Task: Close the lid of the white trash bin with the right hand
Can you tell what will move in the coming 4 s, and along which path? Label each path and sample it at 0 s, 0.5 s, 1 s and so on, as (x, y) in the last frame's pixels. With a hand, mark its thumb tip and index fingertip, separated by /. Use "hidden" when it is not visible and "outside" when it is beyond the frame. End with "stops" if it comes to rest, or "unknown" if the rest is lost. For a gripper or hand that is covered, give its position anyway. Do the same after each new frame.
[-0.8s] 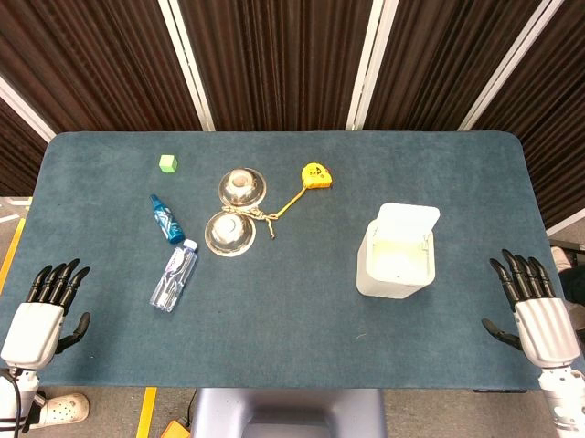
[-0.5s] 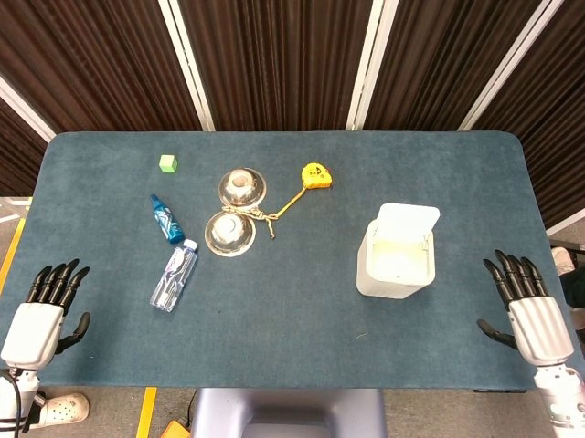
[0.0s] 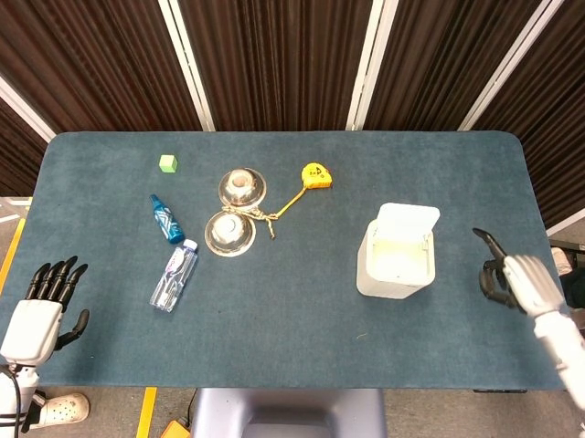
left robot hand: (86, 311)/(86, 266) (86, 313)/(88, 267) (88, 312)/(91, 267) (90, 311)/(93, 267) (93, 313)/(97, 269) (97, 315)/(101, 270) (101, 318)/(106, 272) stops
right robot hand: (482, 273)/(473, 230) (480, 213)/(462, 179) (457, 213)/(435, 197) (441, 211)/(421, 199) (437, 226)/(416, 213) (438, 256)/(417, 240) (432, 281)/(410, 262) (427, 284)/(405, 263) (450, 274)/(425, 243)

